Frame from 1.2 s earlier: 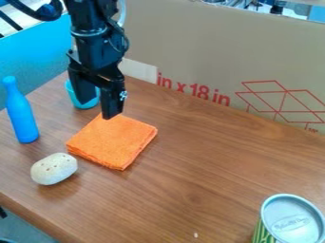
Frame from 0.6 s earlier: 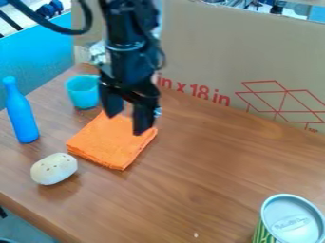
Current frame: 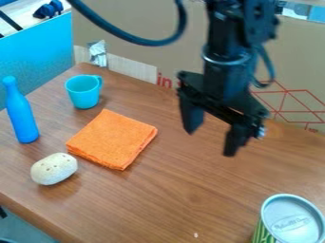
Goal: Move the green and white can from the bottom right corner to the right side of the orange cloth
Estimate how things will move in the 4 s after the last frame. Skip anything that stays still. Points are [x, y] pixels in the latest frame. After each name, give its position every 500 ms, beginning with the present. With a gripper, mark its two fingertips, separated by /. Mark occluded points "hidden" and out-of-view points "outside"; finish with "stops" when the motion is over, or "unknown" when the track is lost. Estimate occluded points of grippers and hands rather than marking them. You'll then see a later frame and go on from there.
green and white can: [287, 231] [287, 231] [287, 231] [287, 231] [285, 230] [274, 226] [233, 201] [179, 166] [166, 157]
black robot gripper: [190, 134]/[229, 156] [230, 166]/[273, 193] [257, 196]/[304, 227] [270, 211]/[316, 240] [273, 221]/[319, 241] [264, 226]/[310, 241] [220, 192]/[260, 221] [166, 155]/[200, 176] [160, 142]/[194, 158]

